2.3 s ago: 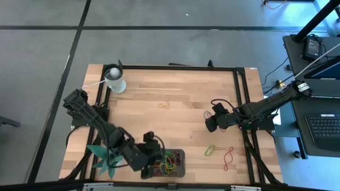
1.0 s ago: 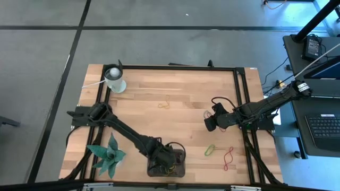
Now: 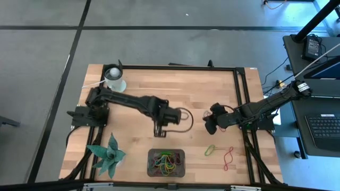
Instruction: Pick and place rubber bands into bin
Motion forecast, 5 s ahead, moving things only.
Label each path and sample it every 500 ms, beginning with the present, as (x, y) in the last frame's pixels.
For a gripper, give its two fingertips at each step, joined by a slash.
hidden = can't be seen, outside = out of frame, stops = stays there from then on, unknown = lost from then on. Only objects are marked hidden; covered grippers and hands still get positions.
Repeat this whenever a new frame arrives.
robot's left gripper: (166, 122)/(166, 122) (153, 111)/(153, 111) (138, 107)/(138, 107) (136, 107)/(136, 107) (136, 108)/(136, 108) (136, 109)/(136, 109) (136, 109)/(136, 109) (136, 109)/(136, 109) (131, 110)/(131, 111) stops
robot's right gripper: (203, 120)/(203, 120) (194, 115)/(195, 112) (185, 107)/(188, 104) (195, 133)/(200, 133) (212, 147)/(216, 148) (214, 148)/(217, 148) (213, 148)/(213, 148) (195, 144)/(196, 144) (158, 155)/(158, 155) (164, 161)/(164, 161) (163, 160)/(167, 160)

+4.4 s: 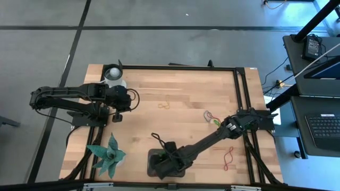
robot's left gripper: (131, 110)/(131, 111) (131, 110)/(131, 111) (131, 110)/(131, 110) (131, 110)/(131, 110) (135, 109)/(135, 109) (140, 104)/(140, 104) (148, 103)/(148, 103) (166, 101)/(167, 103) (165, 101)/(166, 107) (164, 107)/(164, 110) (162, 110)/(162, 110)
robot's right gripper: (164, 161)/(164, 161) (163, 160)/(167, 160) (167, 160)/(173, 159) (182, 157)/(185, 156) (192, 139)/(192, 139) (206, 128)/(206, 128) (222, 122)/(222, 122) (222, 122)/(223, 122) (219, 123)/(219, 123) stops

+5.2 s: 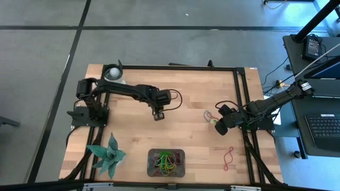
robot's left gripper: (162, 108)/(162, 108) (162, 112)/(162, 112) (166, 119)/(166, 119) (160, 151)/(160, 152) (166, 167)/(166, 167) (170, 158)/(170, 158) (167, 159)/(168, 163) (160, 152)/(161, 157) (151, 128)/(151, 129) (134, 115)/(134, 115) (131, 114)/(131, 114)
robot's right gripper: (216, 124)/(217, 124) (216, 124)/(216, 124) (216, 124)/(216, 124) (216, 124)/(216, 124) (216, 127)/(216, 127) (218, 134)/(219, 133) (219, 135)/(219, 134) (218, 135)/(218, 134) (204, 137)/(204, 137) (207, 128)/(207, 128) (222, 139)/(226, 138)

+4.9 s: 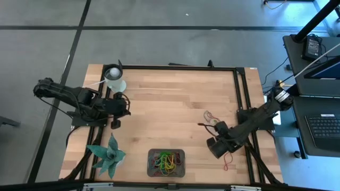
green rubber band: (218, 124) (218, 124) (216, 122) hidden hidden hidden hidden (161, 162) (162, 163) (162, 164) (165, 163)
robot's left gripper: (131, 114)/(131, 114) (131, 114)/(131, 114) (132, 111)/(132, 111) (132, 110)/(132, 110) (132, 110)/(132, 110) (132, 112)/(132, 112) (132, 112)/(132, 112) (132, 112)/(132, 112) (136, 115)/(136, 115) (135, 117)/(135, 117) (139, 115)/(139, 115)
robot's right gripper: (221, 140)/(224, 139) (223, 133)/(228, 131) (221, 129)/(225, 127) (221, 129)/(222, 128) (229, 121)/(229, 120) (210, 118)/(210, 118) (181, 135)/(181, 135) (166, 154)/(166, 154) (169, 164)/(169, 164) (174, 164)/(176, 158) (176, 158)/(180, 151)

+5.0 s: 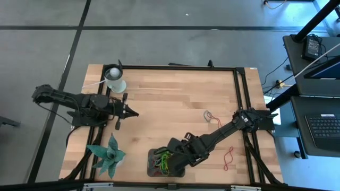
gray rubber band: (207, 116) (207, 116) (207, 116) (207, 116) (207, 116) hidden hidden hidden hidden hidden (195, 118)
robot's left gripper: (139, 115)/(139, 115) (132, 105)/(132, 105) (135, 107)/(135, 107) stops
robot's right gripper: (176, 158)/(180, 151) (177, 152)/(182, 146) (179, 151)/(184, 145) (184, 150)/(188, 146) (191, 141)/(191, 141) (200, 119)/(200, 119) (211, 110)/(211, 110) (208, 112)/(210, 108) (205, 112)/(206, 110) (208, 110)/(208, 110) (201, 112)/(201, 112)

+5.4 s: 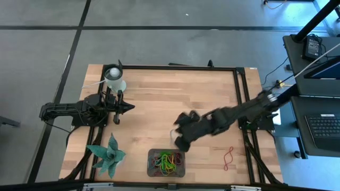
gray rubber band: (173, 135) (157, 162) hidden hidden hidden (164, 164) stops
robot's right gripper: (177, 131)/(177, 131) (164, 156)/(164, 156) (168, 163)/(168, 163) (171, 163)/(172, 162) (170, 163)/(172, 159) (196, 147)/(198, 144) (227, 146)/(228, 145) (232, 153)/(237, 150) (229, 152)/(234, 150) (230, 151)/(230, 151) (230, 152)/(231, 151)

